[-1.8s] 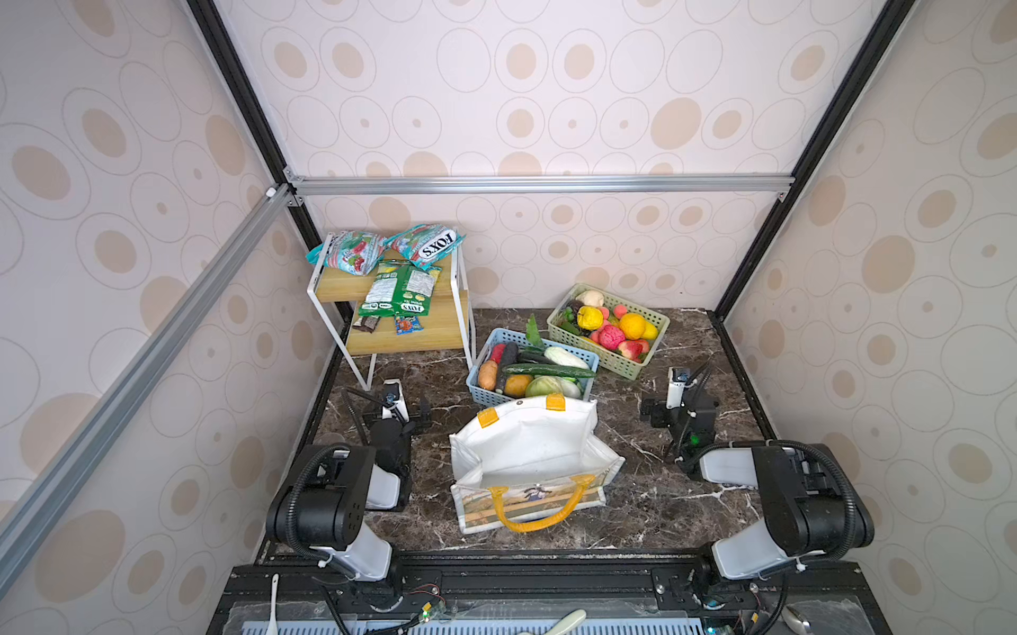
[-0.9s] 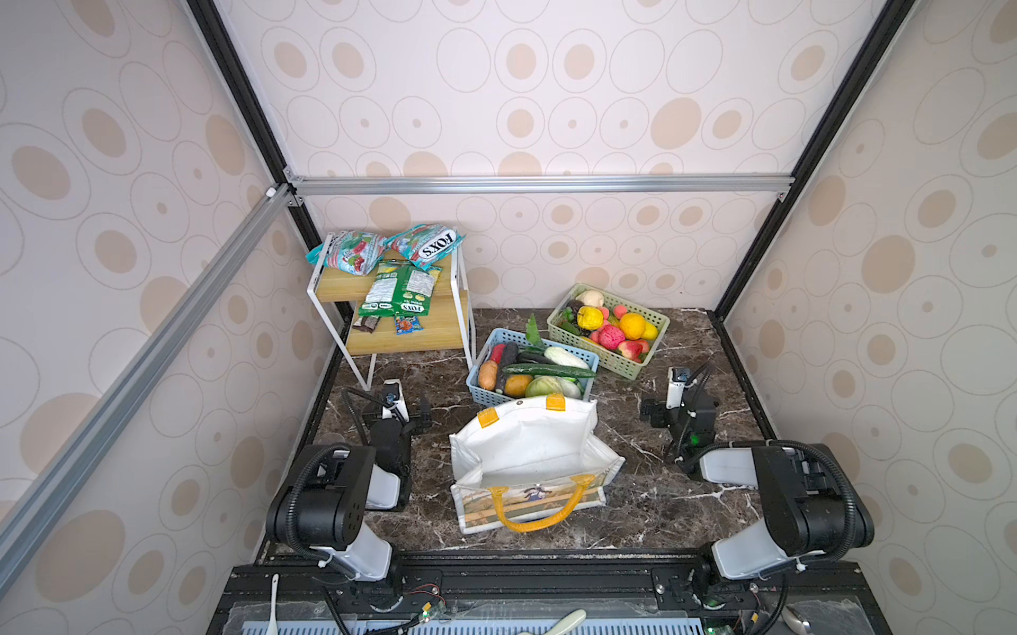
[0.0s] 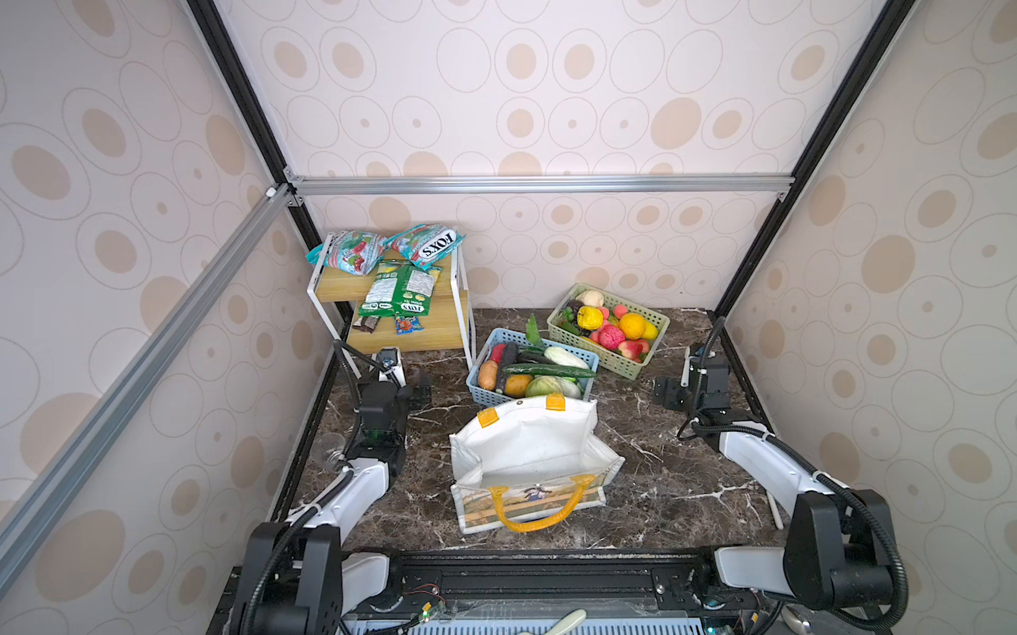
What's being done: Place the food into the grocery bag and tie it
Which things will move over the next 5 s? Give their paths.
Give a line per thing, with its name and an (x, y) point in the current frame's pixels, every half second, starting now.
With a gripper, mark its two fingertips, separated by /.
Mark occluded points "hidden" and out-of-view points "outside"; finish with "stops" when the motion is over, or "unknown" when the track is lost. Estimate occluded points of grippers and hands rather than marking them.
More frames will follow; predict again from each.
white tote bag with yellow handles: (531, 464) (531, 464) (531, 464) (531, 463) (531, 460) (531, 458) (511, 454) (479, 449) (449, 444) (440, 442) (452, 429)
robot's left gripper: (381, 369)/(423, 367) (438, 353)/(474, 366) (512, 364)/(539, 391) (537, 380)/(557, 407) (559, 392)/(568, 409) (563, 404)/(563, 405) (541, 390)/(543, 391) (480, 381)/(482, 381) (459, 376)/(461, 376) (448, 374)/(450, 373) (443, 354)/(445, 354)
robot's right gripper: (660, 383)/(700, 389) (655, 399)/(694, 405) (654, 398)/(693, 404) (654, 399)/(693, 406) (654, 401)/(692, 409) (651, 401)/(688, 410) (644, 403)/(680, 410) (628, 396)/(664, 398) (618, 401)/(654, 400) (588, 390)/(618, 383) (550, 404)/(575, 392)

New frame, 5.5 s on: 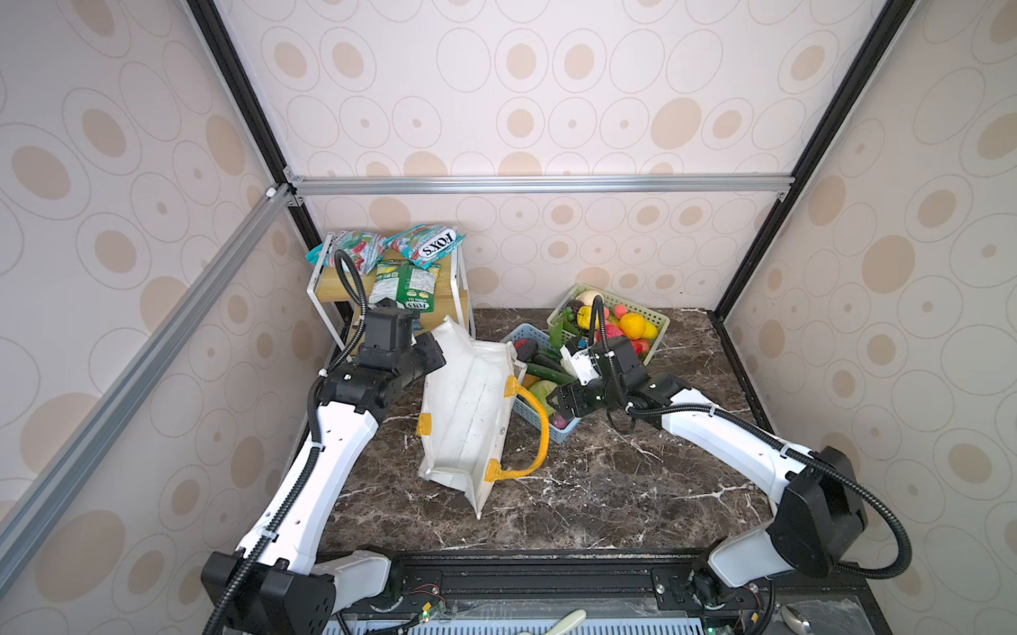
white tote bag with yellow handles: (469, 414) (462, 432) (456, 456) (468, 454) (472, 441) stops
robot's left gripper: (433, 348)/(434, 347) (417, 374)/(418, 373) (414, 411)/(415, 409) (434, 407)/(435, 405) (428, 397)/(429, 395) (420, 403)/(427, 386) (406, 403)/(427, 385) stops
robot's right gripper: (548, 400)/(574, 389) (546, 403)/(572, 392) (548, 404)/(574, 393) (547, 401)/(577, 392) (545, 400)/(577, 398) (544, 392)/(577, 395) (534, 376)/(562, 367) (552, 385)/(571, 375) (566, 383)/(583, 374) (563, 385)/(579, 374) (559, 385)/(571, 376)

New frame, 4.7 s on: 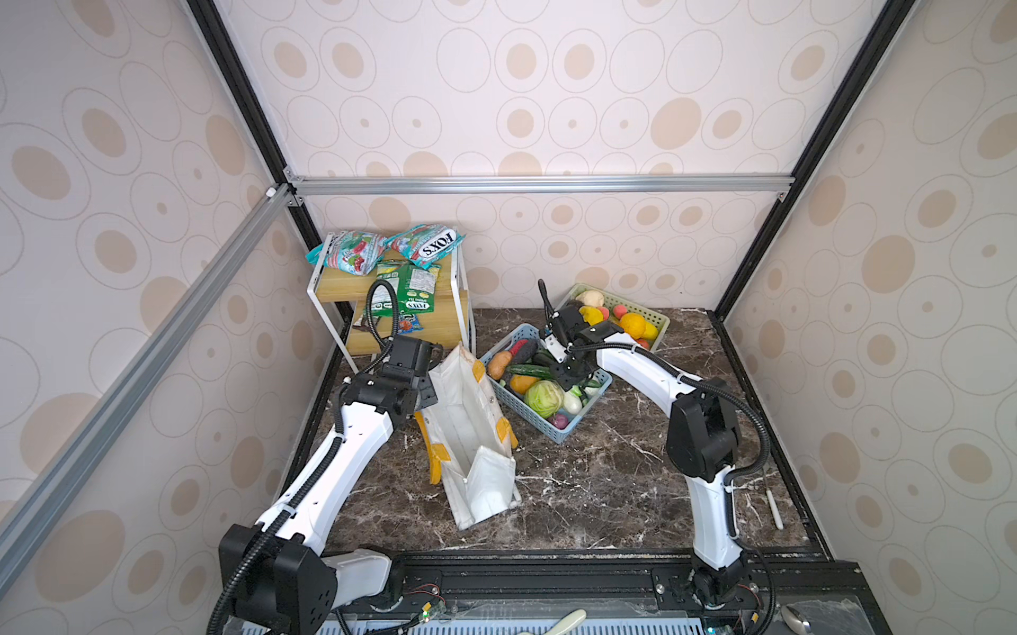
robot's right gripper: (559, 383)/(574, 371) (559, 386)/(570, 377) (560, 381)/(569, 375) (558, 386)/(569, 379) (555, 384)/(570, 374) (546, 377)/(560, 368) (548, 374)/(558, 366) (546, 368)/(559, 359) (543, 371)/(553, 365) (545, 370)/(553, 365) (550, 355)/(557, 351)

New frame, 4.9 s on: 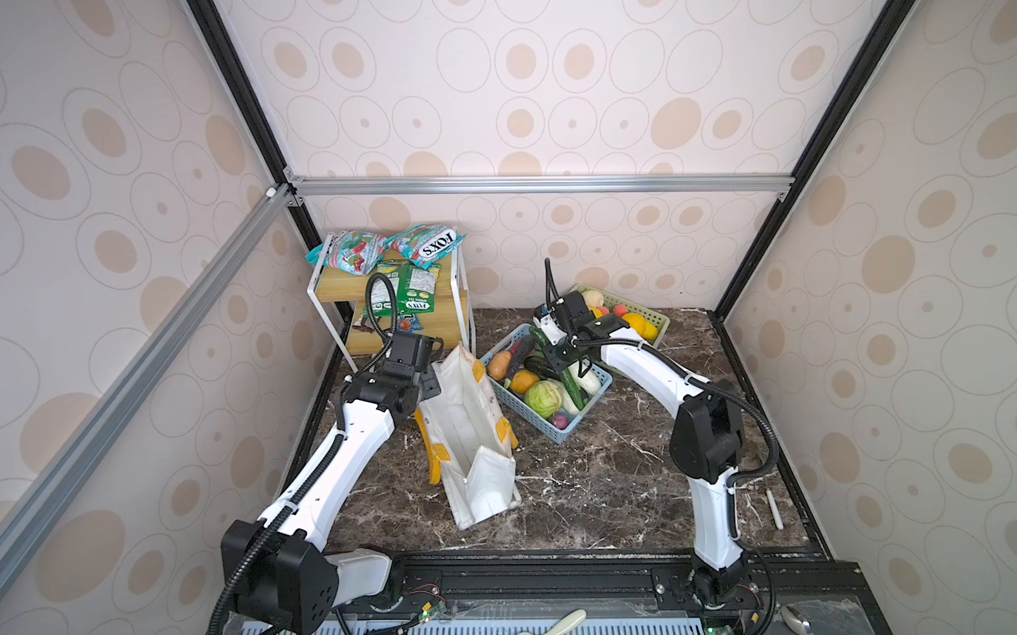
long green cucumber: (558, 367) (564, 338) (536, 337) (494, 351) (460, 384) (467, 407) (471, 416) (468, 419) (463, 419) (458, 419) (466, 424)
robot's left gripper: (402, 388)/(427, 377) (405, 387)/(430, 376) (403, 382)/(430, 370) (408, 373)/(435, 360) (400, 373)/(427, 359) (398, 377)/(426, 363) (396, 364)/(424, 350) (398, 368)/(426, 355) (415, 408)/(440, 397) (441, 400)/(442, 400) (450, 393)/(450, 392)
robot's right gripper: (549, 359)/(556, 354) (553, 329)/(562, 325) (540, 321)/(550, 321) (478, 332)/(488, 332) (449, 368)/(459, 365) (457, 393)/(466, 391) (462, 404)/(472, 401) (464, 414)/(474, 411) (462, 412)/(472, 410) (446, 406)/(456, 404) (458, 426)/(467, 425)

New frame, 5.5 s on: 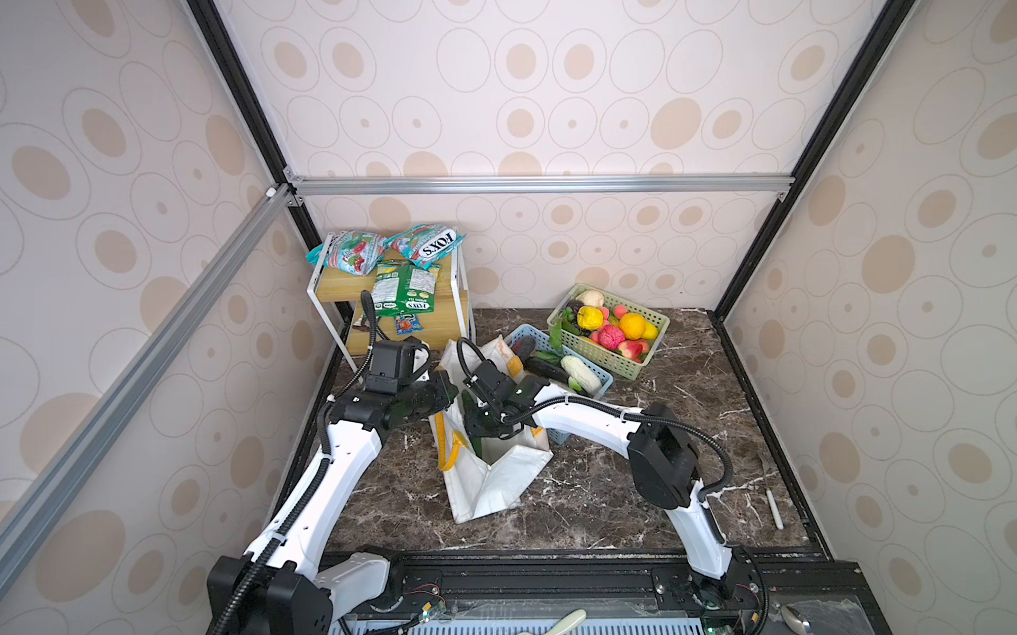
robot's left gripper: (457, 389)/(457, 389) (456, 389)/(457, 389) (449, 397)/(449, 397) (446, 400)/(446, 400) stops
robot's right gripper: (467, 430)/(476, 430) (473, 433)/(488, 433) (471, 434)/(496, 433) (458, 412)/(484, 409) (468, 385)/(494, 382) (528, 352)/(553, 357) (572, 363)/(598, 365) (571, 366)/(597, 362) (568, 369)/(594, 364) stops

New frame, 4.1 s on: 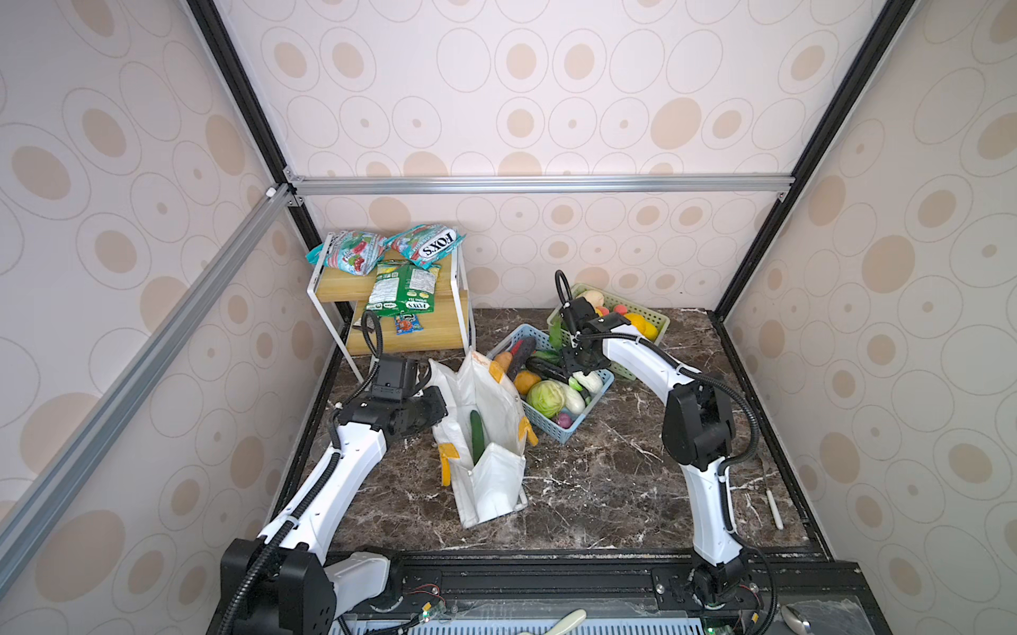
white radish with green leaves: (575, 365) (575, 365) (575, 364) (575, 364) (575, 365) (575, 367) (575, 367) (573, 348) (569, 333) (547, 333) (508, 344)
robot's right gripper: (568, 369)/(594, 364) (571, 373)/(593, 367) (575, 372)/(592, 367) (575, 356)/(595, 352) (571, 370)/(593, 363) (574, 375)/(593, 368) (577, 373)/(591, 368) (577, 358)/(591, 354) (569, 347)/(584, 344) (543, 348)/(557, 347) (506, 362)/(518, 360)

